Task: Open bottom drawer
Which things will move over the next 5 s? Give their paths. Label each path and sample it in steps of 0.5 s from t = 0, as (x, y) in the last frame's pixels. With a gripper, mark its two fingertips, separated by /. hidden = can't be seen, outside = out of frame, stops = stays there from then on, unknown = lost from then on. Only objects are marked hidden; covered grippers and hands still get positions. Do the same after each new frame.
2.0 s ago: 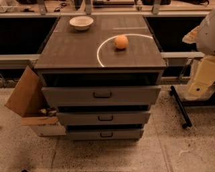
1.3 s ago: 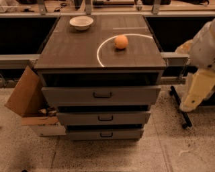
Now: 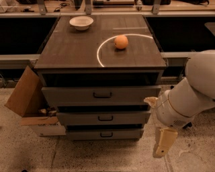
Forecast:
robot gripper with yellow fingers: (144, 100)/(157, 156) (143, 111)/(155, 162) (141, 121)/(152, 167) (139, 132)/(148, 171) (137, 135)/(146, 171) (134, 134)/(141, 169) (131, 132)/(136, 164) (130, 131)/(134, 161) (128, 131)/(131, 159) (126, 129)/(129, 156) (123, 127)/(127, 154)

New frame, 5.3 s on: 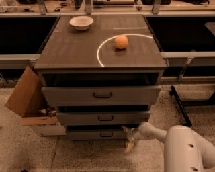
robot gripper with yellow fingers: (122, 126)/(126, 152) (121, 127)/(124, 147) (120, 128)/(122, 143) (120, 129)/(120, 140) (119, 131)/(120, 138) (119, 131)/(120, 138) (119, 132)/(120, 141) (119, 131)/(121, 146) (119, 128)/(123, 150) (120, 126)/(125, 153) (122, 130)/(126, 152)

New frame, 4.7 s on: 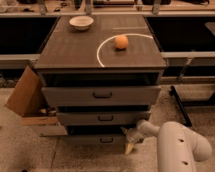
gray drawer with black handle: (104, 135) (105, 137) (105, 138) (105, 142) (105, 143) (105, 144) stops
robot gripper with yellow fingers: (121, 128)/(126, 154) (123, 132)/(126, 151) (125, 136)/(126, 149) (125, 142)/(126, 151) (126, 145)/(127, 154) (127, 148)/(127, 155) (128, 151)/(128, 157) (129, 148)/(129, 158) (130, 141)/(132, 163) (137, 134)/(138, 163) (152, 126)/(152, 155)

